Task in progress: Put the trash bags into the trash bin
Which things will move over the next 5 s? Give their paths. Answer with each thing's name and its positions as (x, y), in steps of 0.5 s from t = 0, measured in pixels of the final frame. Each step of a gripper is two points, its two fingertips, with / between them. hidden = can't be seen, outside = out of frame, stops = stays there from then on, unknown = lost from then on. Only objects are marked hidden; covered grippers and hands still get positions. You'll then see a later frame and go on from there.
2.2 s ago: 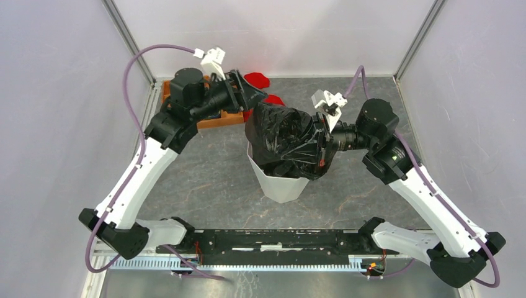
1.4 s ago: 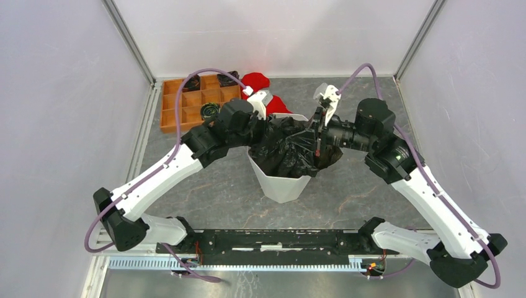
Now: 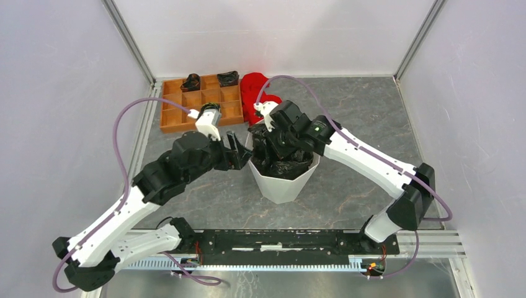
black trash bag: (282, 151) (287, 138) (287, 139) (285, 143) (284, 147) (284, 147) (284, 147) (283, 146) (282, 144) (280, 139) (277, 135)
robot's left gripper: (234, 151)/(252, 152) (251, 128)/(262, 128) (225, 123)/(248, 123) (267, 124)/(278, 116) (273, 117)/(279, 107) (269, 119)/(276, 107) (268, 118)/(273, 111) (271, 116)/(271, 116) (263, 128)/(263, 128) (259, 135)/(259, 135) (238, 161)/(238, 161)
robot's right gripper: (274, 150)/(274, 150) (292, 122)/(292, 122) (285, 122)/(285, 122) (279, 131)/(279, 131) (277, 131)/(277, 131) (277, 130)/(277, 130) (276, 130)/(276, 130) (269, 141)/(284, 126) (295, 136)/(316, 114) (292, 132)/(300, 124) (316, 102)/(316, 102)

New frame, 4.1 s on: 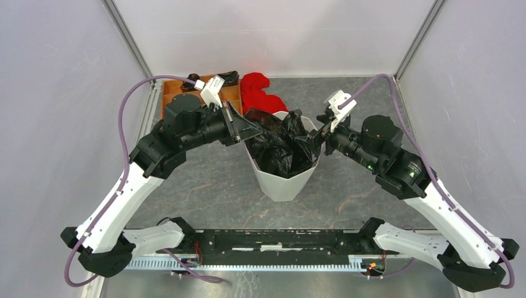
robot's left gripper: (262, 130)/(262, 130) (256, 138)/(256, 138) (232, 164)/(232, 164) (228, 178)/(228, 178) (200, 144)/(223, 144) (224, 121)/(249, 127) (242, 120)/(244, 121) (244, 110)/(244, 110) (244, 125)/(244, 125) (246, 125)/(246, 125) (239, 131)/(239, 131)
robot's right gripper: (296, 136)/(317, 117) (296, 123)/(296, 123) (321, 108)/(321, 108) (337, 120)/(337, 120) (331, 128)/(332, 127) (326, 124)/(328, 123) (330, 125)/(331, 124) (335, 125)/(336, 124) (327, 136)/(329, 135) (323, 136)/(327, 134) (323, 145)/(334, 141)

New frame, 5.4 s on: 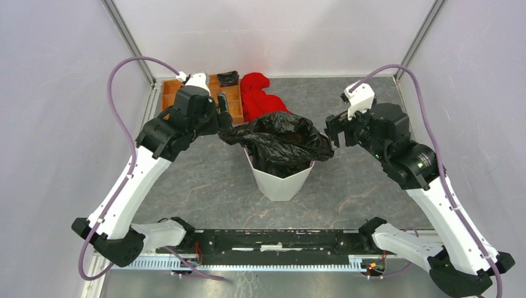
black trash bag: (280, 142) (280, 142) (278, 143) (275, 149) (276, 149) (278, 152) (280, 152) (280, 152) (279, 153) (280, 155) (282, 157)
robot's left gripper: (207, 122)/(231, 119) (209, 133)/(229, 127) (220, 138)/(235, 132) (233, 147)/(233, 147) (237, 154)/(237, 154) (238, 175)/(238, 175) (242, 172)/(242, 172) (241, 169)/(241, 169) (243, 169)/(243, 169) (245, 179)/(245, 179) (244, 183)/(244, 183)
robot's right gripper: (325, 130)/(350, 116) (283, 149)/(287, 135) (280, 166)/(280, 166) (281, 185)/(281, 185) (283, 182)/(283, 182) (287, 195)/(288, 190) (324, 162)/(342, 151) (322, 145)/(344, 143) (319, 158)/(321, 157) (319, 161)/(319, 161) (330, 165)/(346, 161)

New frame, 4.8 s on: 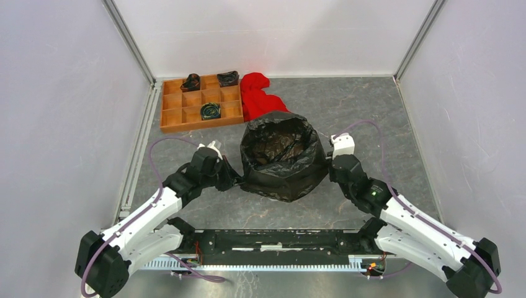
robot's left gripper: (244, 181)/(244, 181) (242, 182)/(242, 182) (241, 181)/(241, 181) (241, 181)/(241, 181) (241, 179)/(241, 179) (240, 177)/(240, 177) (239, 178)/(240, 178) (230, 182)/(237, 179) (212, 183)/(230, 172) (213, 176)/(232, 165) (234, 177)/(252, 167)
robot's right gripper: (330, 163)/(336, 162) (332, 128)/(352, 121) (269, 148)/(271, 146) (275, 167)/(275, 167) (273, 172)/(273, 172) (271, 170)/(273, 168) (266, 165)/(274, 158) (266, 144)/(281, 132) (308, 147)/(333, 132) (308, 145)/(334, 130) (303, 146)/(328, 130)

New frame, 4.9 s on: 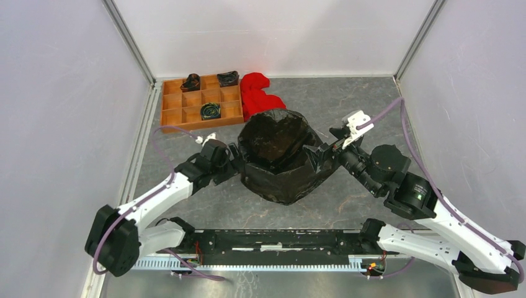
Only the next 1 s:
black trash bag: (284, 156) (329, 159) (369, 161)
white trash bin: (280, 156) (327, 159) (369, 161)
robot's left gripper: (229, 176)/(248, 166) (265, 175)/(284, 171) (308, 186)/(329, 187)
robot's right gripper: (304, 145)/(329, 129) (313, 146)/(337, 130) (330, 145)/(357, 131)

